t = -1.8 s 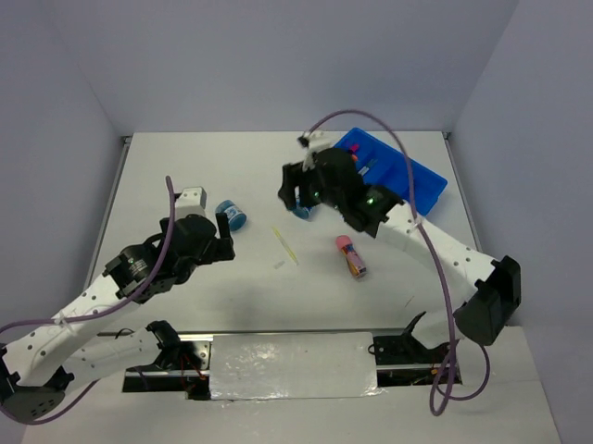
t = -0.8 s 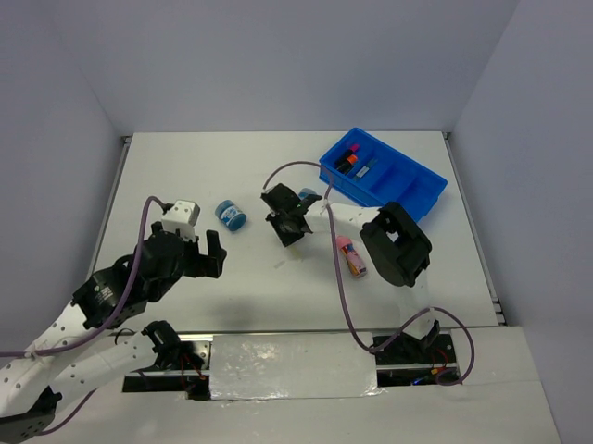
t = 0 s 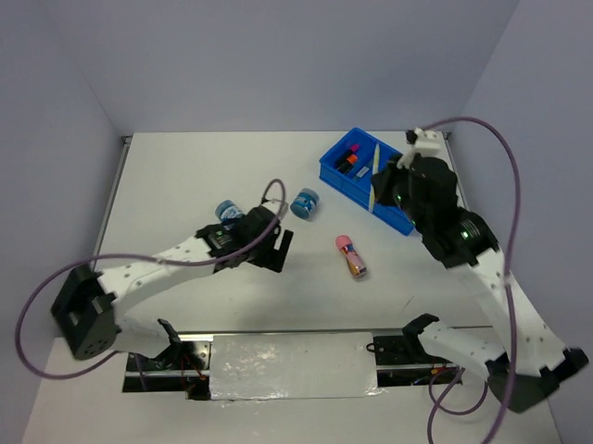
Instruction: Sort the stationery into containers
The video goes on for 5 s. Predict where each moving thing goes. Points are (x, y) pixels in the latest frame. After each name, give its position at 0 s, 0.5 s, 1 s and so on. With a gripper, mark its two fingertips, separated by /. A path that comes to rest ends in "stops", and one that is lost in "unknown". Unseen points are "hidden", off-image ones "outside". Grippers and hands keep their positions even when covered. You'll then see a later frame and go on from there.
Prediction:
yellow pen: (373, 178) (372, 216) (370, 228) (367, 228) (351, 238) (314, 259) (288, 271) (282, 269) (277, 266) (274, 261) (271, 257)
clear pen cap: hidden hidden hidden hidden hidden (271, 211) (271, 216) (266, 224) (265, 225) (263, 224) (260, 223)
robot's left gripper: (255, 251)/(282, 261) (276, 257)/(292, 267) (277, 257)/(284, 262) (282, 263)/(282, 263) (285, 244)/(285, 244) (271, 211)/(271, 211) (269, 214)/(269, 214) (263, 219)/(263, 219) (262, 221)/(262, 221) stops
robot's right gripper: (372, 177)/(373, 178) (373, 224)/(375, 224) (370, 227)/(371, 227) (369, 227)/(370, 227) (352, 233)/(353, 232) (304, 263)/(305, 262) (285, 271)/(286, 271) (278, 271)/(279, 271) (276, 268)/(277, 267) (276, 266)/(276, 265) (272, 260)/(273, 260)

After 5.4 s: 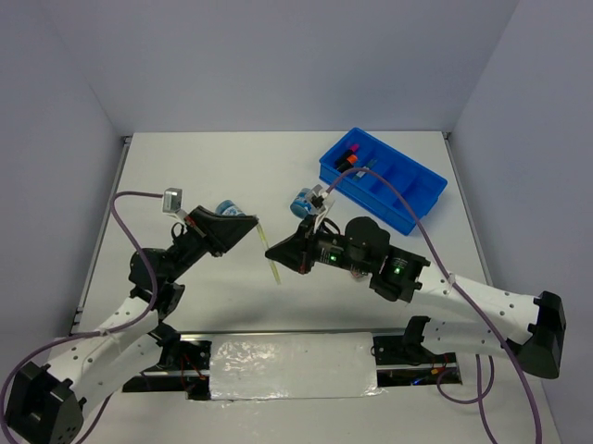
yellow pen: (269, 253) (264, 246) (260, 242) (258, 243) (258, 242) (257, 241) (256, 238) (255, 235) (262, 228) (300, 207) (337, 186)
clear pen cap: (258, 223) (252, 216) (249, 213) (249, 215) (248, 213) hidden hidden hidden (246, 210) hidden hidden
robot's left gripper: (256, 218)/(256, 220) (260, 216)/(262, 220) (263, 223)/(263, 225) (263, 227)/(263, 229) (251, 199)/(261, 221) (251, 191)/(260, 205) (256, 202)/(256, 202) (252, 196)/(252, 196) (254, 189)/(264, 195) (177, 160)/(208, 143) (180, 227)/(216, 227)
robot's right gripper: (267, 250)/(267, 249) (259, 250)/(260, 249) (259, 243)/(260, 242) (249, 258)/(250, 257) (249, 257)/(250, 254) (249, 258)/(250, 256) (248, 250)/(249, 248) (247, 246)/(248, 244) (244, 245)/(246, 243) (300, 208)/(302, 209) (368, 152)/(371, 153)

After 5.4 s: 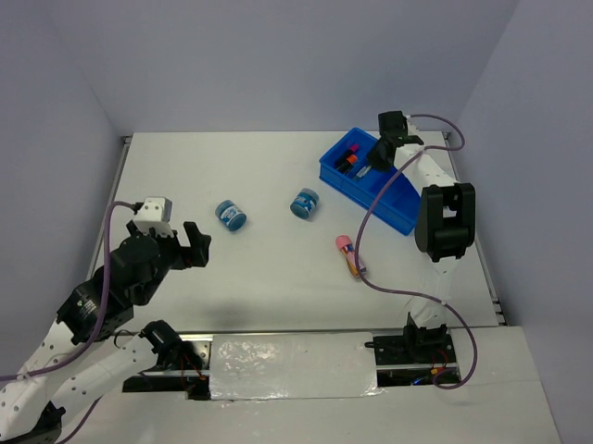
small blue jar: (304, 203) (304, 203) (304, 203) (304, 203) (304, 203) hidden hidden (301, 239) (296, 246) (316, 219) (337, 193)
robot's left gripper: (174, 234)/(209, 236) (177, 233)/(213, 236) (173, 235)/(209, 235) (243, 213)/(274, 219) (286, 197)/(311, 208) (290, 199)/(312, 211) (284, 216)/(302, 226) (291, 239)/(306, 257) (285, 243)/(299, 263) (283, 243)/(298, 263) (253, 211)/(286, 219)
robot's right gripper: (370, 165)/(372, 166) (365, 160)/(377, 169) (326, 144)/(356, 152) (347, 195)/(377, 200) (362, 219)/(392, 221) (360, 224)/(388, 224) (357, 223)/(386, 223) (326, 216)/(347, 224) (296, 232)/(315, 237) (287, 243)/(301, 244) (314, 203)/(334, 207)

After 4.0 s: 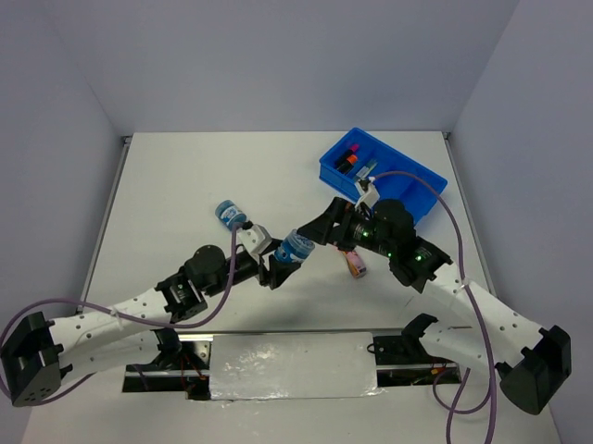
small blue jar: (294, 248) (315, 222) (336, 195) hidden hidden (399, 174) (398, 174) (398, 174) (398, 174) hidden hidden
robot's left gripper: (286, 243)/(300, 263) (283, 243)/(298, 263) (264, 217)/(294, 231) (215, 208)/(252, 208) (200, 227)/(236, 230) (198, 235)/(234, 239) (199, 235)/(234, 239) (200, 238)/(236, 241) (204, 221)/(235, 209) (221, 217)/(246, 203) (221, 227)/(241, 215)
robot's right gripper: (299, 229)/(318, 235) (287, 243)/(300, 245) (305, 215)/(323, 218) (378, 158)/(400, 167) (395, 158)/(416, 166) (398, 160)/(418, 168) (396, 160)/(416, 168) (393, 151)/(419, 161) (364, 143)/(395, 152) (345, 197)/(373, 199) (340, 202)/(367, 202)

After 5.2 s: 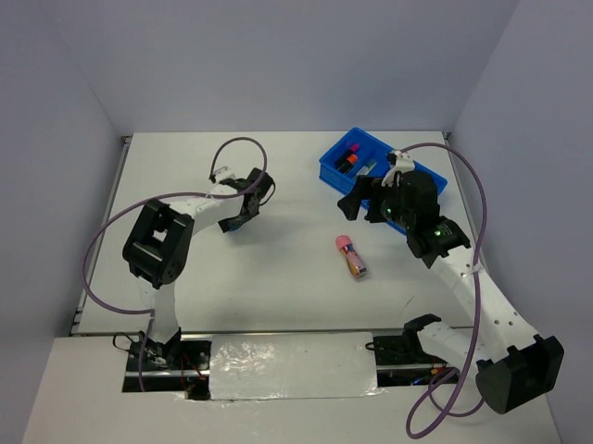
small blue jar: (231, 216) (256, 228) (273, 242) (277, 248) (281, 239) (322, 212) (385, 180) (386, 181) (386, 184) stops
robot's left gripper: (222, 226)/(241, 216) (257, 236)/(279, 239) (268, 237)/(283, 255) (270, 242)/(284, 263) (267, 238)/(284, 261) (230, 217)/(262, 220) (209, 232)/(241, 238) (208, 239)/(241, 246) (211, 239)/(243, 247) (218, 242)/(250, 249) (272, 247)/(304, 247)
robot's right gripper: (339, 202)/(367, 202) (322, 202)/(344, 203) (283, 229)/(300, 227) (265, 238)/(285, 235) (266, 238)/(285, 234) (343, 178)/(366, 185) (382, 160)/(403, 168) (383, 165)/(404, 172) (385, 168)/(405, 175) (382, 164)/(410, 175) (386, 160)/(417, 173)

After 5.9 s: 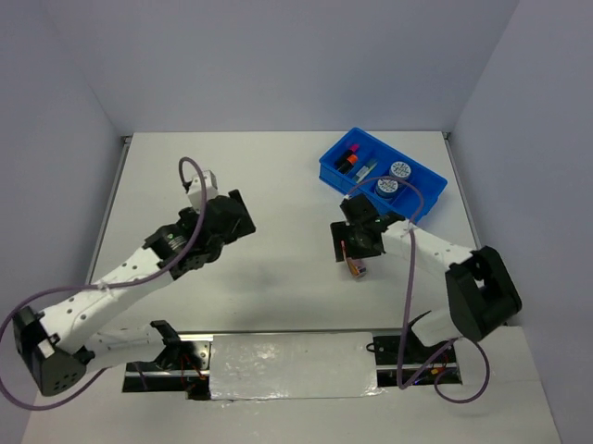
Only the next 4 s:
pink-capped tube: (351, 256) (372, 238) (422, 197) (423, 192) (416, 196) (411, 201) stops
robot's left gripper: (215, 228)/(247, 218) (175, 238)/(211, 236) (176, 241)/(212, 242) (181, 241)/(216, 243) (182, 241)/(217, 244) (146, 239)/(182, 229) (124, 221)/(162, 208) (119, 233)/(158, 223) (121, 234)/(160, 225)
robot's right gripper: (338, 259)/(362, 256) (335, 253)/(351, 251) (414, 193)/(429, 202) (418, 191)/(431, 202) (414, 178)/(437, 198) (397, 173)/(430, 183) (418, 220)/(456, 225) (423, 239)/(461, 243) (422, 239)/(461, 243)

